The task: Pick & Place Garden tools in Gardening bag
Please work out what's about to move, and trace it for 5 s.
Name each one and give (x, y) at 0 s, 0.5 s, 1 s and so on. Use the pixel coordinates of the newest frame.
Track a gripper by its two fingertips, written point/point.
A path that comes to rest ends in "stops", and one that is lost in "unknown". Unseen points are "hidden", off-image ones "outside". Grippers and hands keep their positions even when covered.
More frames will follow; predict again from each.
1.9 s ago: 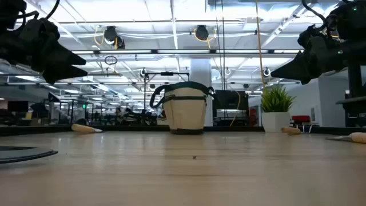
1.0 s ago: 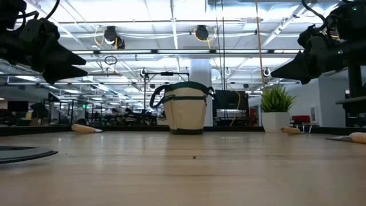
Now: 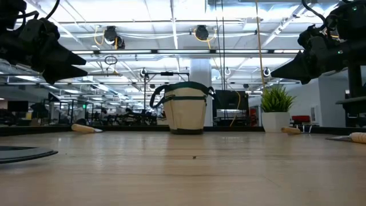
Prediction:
robot's left gripper: (88, 74)/(86, 63) (88, 74)/(86, 63) (88, 74)/(86, 63) (88, 74)/(86, 63) (88, 74)/(86, 63) (88, 74)/(86, 63) (88, 75)/(88, 64) (88, 76)/(88, 64) (93, 51)/(90, 33) (101, 34)/(99, 14) (105, 25)/(108, 4)

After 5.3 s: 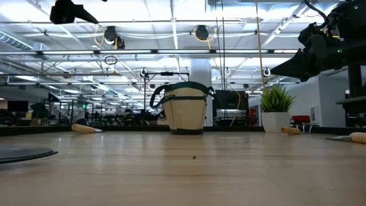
robot's left gripper: (99, 24)/(106, 2) (78, 15)/outside outside outside outside outside outside outside outside outside outside
robot's right gripper: (270, 73)/(270, 73) (270, 73)/(270, 73) (270, 73)/(270, 73) (271, 74)/(271, 74) (273, 82)/(273, 82) stops

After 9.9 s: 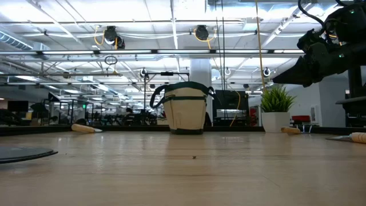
green spray bottle: hidden hidden hidden hidden hidden hidden (192, 6) (180, 19) (171, 33) (174, 34) (174, 31)
robot's left gripper: outside outside outside outside outside outside outside outside (164, 14)/(164, 16) (167, 18)/(168, 20) (165, 13)/(166, 14)

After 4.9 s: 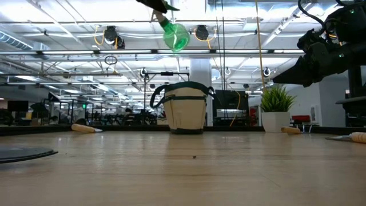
green spray bottle: (173, 30) (179, 36) (188, 41) (187, 55) (187, 68) (185, 79) (183, 87) (182, 93) (182, 99) (183, 103) (184, 103)
robot's left gripper: (165, 12)/(167, 12) (171, 17)/(172, 17) (181, 22)/(182, 21) (181, 35)/(182, 34) (181, 47)/(182, 46) (183, 59)/(184, 58) (182, 66)/(183, 65) (182, 76)/(183, 75) (182, 78)/(183, 77) (184, 86)/(185, 86) (185, 86)/(186, 85)

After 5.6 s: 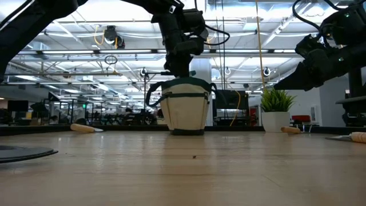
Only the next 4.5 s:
robot's left gripper: (185, 86)/(187, 85) (184, 86)/(186, 85) (182, 87)/(185, 86) (180, 80)/(185, 79) (177, 66)/(182, 64) (162, 52)/(167, 50) (133, 46)/(142, 43) (129, 45)/(140, 42) (122, 51)/(134, 50) (100, 75)/(112, 77)

